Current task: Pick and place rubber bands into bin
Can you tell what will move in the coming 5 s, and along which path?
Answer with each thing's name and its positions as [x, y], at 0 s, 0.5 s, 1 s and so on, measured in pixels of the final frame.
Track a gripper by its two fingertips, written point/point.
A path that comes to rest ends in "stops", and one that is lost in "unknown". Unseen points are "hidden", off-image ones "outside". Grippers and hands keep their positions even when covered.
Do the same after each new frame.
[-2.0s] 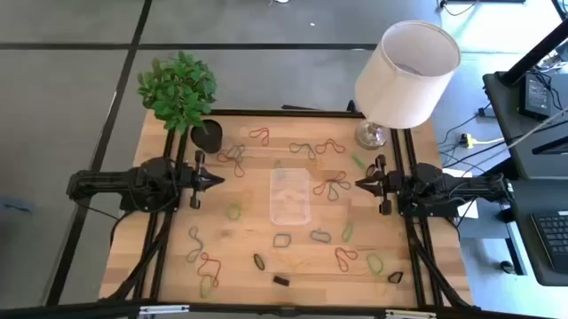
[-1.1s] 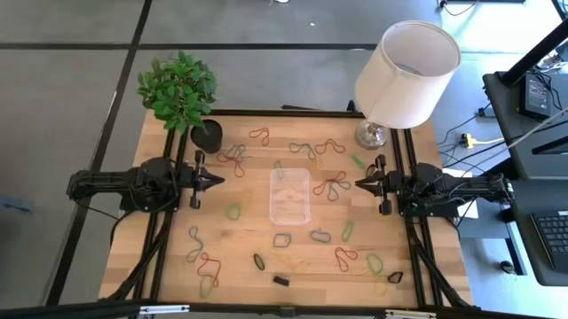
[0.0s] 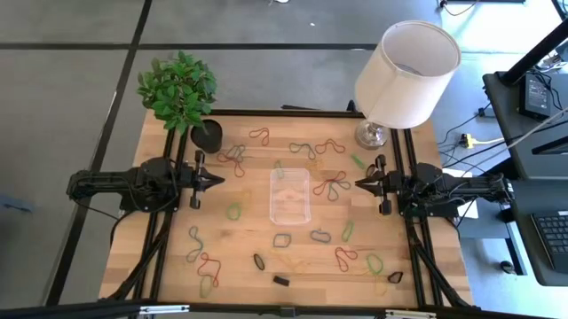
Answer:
robot's right gripper: [355, 185]/[355, 183] [355, 185]/[355, 183] [355, 184]/[355, 184] [358, 176]/[358, 176] [338, 162]/[338, 162] [352, 182]/[353, 181] [346, 188]/[352, 185] [348, 185]/[353, 183] [347, 186]/[347, 185] [330, 178]/[330, 178] [296, 176]/[296, 176]

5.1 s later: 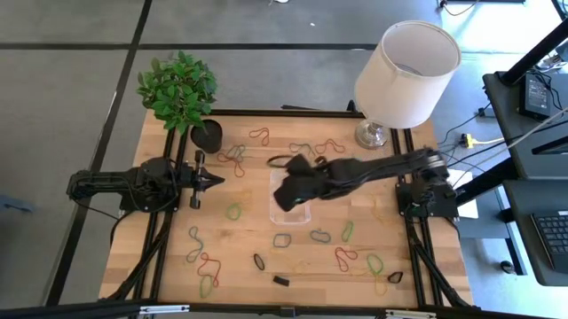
robot's left gripper: [225, 181]/[225, 181] [225, 181]/[225, 181] [225, 181]/[225, 181] [225, 181]/[225, 181] [225, 180]/[225, 180] [228, 188]/[228, 188] [236, 204]/[236, 204] [234, 209]/[234, 209] [229, 208]/[231, 209] stops
robot's right gripper: [290, 181]/[290, 181] [285, 200]/[285, 199] [285, 197]/[291, 193] [303, 199]/[312, 193] [333, 203]/[337, 200] [351, 209]/[353, 208] [357, 206]/[359, 204] stops

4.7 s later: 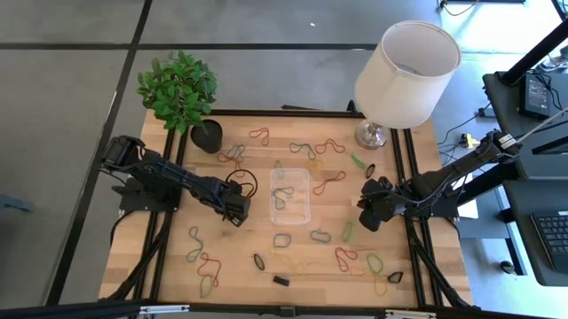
robot's left gripper: [227, 207]/[233, 212] [229, 208]/[230, 209] [230, 212]/[230, 212] [255, 213]/[255, 213] [289, 191]/[289, 191] [293, 196]/[293, 196] [291, 192]/[292, 198] [279, 186]/[279, 192] [244, 182]/[244, 184] [226, 183]/[226, 183] [225, 182]/[225, 183]
robot's right gripper: [357, 206]/[358, 204] [357, 207]/[358, 204] [356, 207]/[358, 204] [356, 207]/[358, 204] [355, 207]/[357, 205] [354, 208]/[355, 205] [353, 208]/[355, 205] [349, 207]/[350, 205] [345, 199]/[350, 195] [368, 199]/[376, 196] [372, 204]/[377, 202]

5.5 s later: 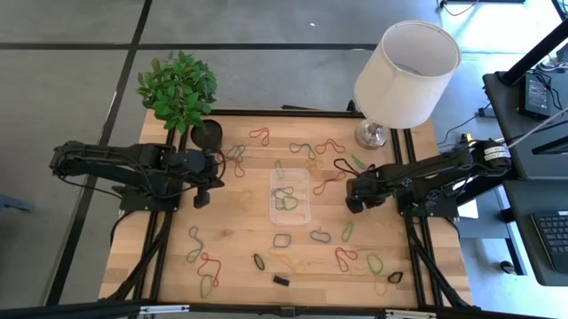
yellow rubber band: [379, 211] [345, 204] [311, 199] [291, 201] [290, 199] hidden [288, 200] stops
robot's left gripper: [224, 185]/[224, 186] [224, 185]/[224, 185] [224, 185]/[224, 185] [224, 185]/[224, 185] [224, 185]/[224, 185] [225, 185]/[225, 186] [237, 188]/[237, 188] [247, 176]/[249, 179] [242, 170]/[244, 173] [240, 175]/[243, 177] [245, 171]/[247, 173]
robot's right gripper: [367, 204]/[368, 204] [336, 184]/[336, 184] [286, 183]/[286, 183] [290, 189]/[290, 189] [290, 187]/[295, 182] [303, 189]/[305, 187] [341, 190]/[341, 189] [354, 192]/[354, 192] stops

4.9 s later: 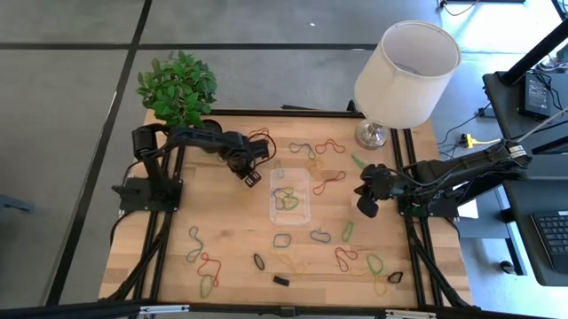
red rubber band: [232, 164] [232, 164] [232, 164] hidden hidden [233, 167] hidden hidden hidden hidden [284, 201]
robot's left gripper: [242, 173]/[244, 175] [246, 169]/[249, 172] [243, 170]/[248, 175] [244, 174]/[247, 178] [247, 180]/[247, 180] [255, 172]/[255, 172] [271, 162]/[271, 162] [285, 177]/[285, 177] [288, 194]/[288, 194] [287, 191]/[288, 198] [269, 181]/[270, 181]
robot's right gripper: [355, 192]/[355, 192] [354, 193]/[354, 192] [353, 193]/[354, 192] [351, 193]/[352, 192] [350, 193]/[351, 192] [350, 193]/[351, 192] [350, 192]/[350, 192] [348, 192]/[349, 191] [345, 194]/[346, 193] [345, 194]/[345, 193] [341, 195]/[341, 195]

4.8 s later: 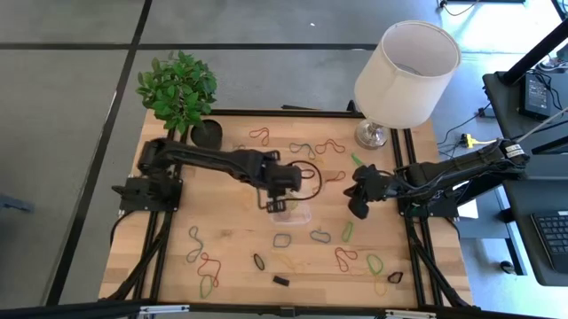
robot's left gripper: [282, 182]/[283, 187] [253, 188]/[253, 188] [235, 195]/[235, 195] [233, 200]/[233, 200] [234, 202]/[234, 202] stops
robot's right gripper: [343, 194]/[344, 193] [340, 202]/[340, 202] [371, 249]/[373, 248] [396, 272]/[399, 265] [396, 279]/[394, 267] [397, 281]/[394, 272] [396, 282]/[396, 281] [356, 254]/[356, 254] [296, 209]/[296, 209] [297, 218]/[297, 217] [294, 213]/[298, 206]

